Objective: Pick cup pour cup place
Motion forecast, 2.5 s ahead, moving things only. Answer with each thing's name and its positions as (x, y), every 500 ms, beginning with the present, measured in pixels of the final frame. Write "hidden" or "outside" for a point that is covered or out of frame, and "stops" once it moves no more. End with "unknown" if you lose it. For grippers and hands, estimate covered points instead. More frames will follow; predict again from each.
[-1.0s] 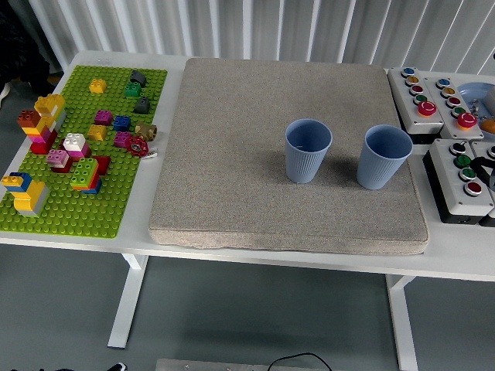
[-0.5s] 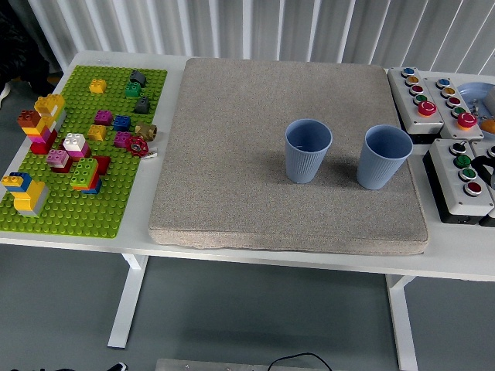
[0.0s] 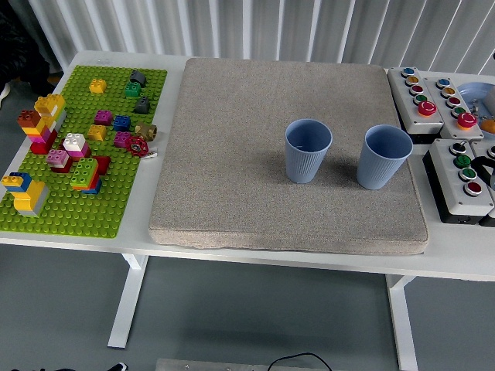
robot's right hand: outside outside outside outside outside (490, 29)

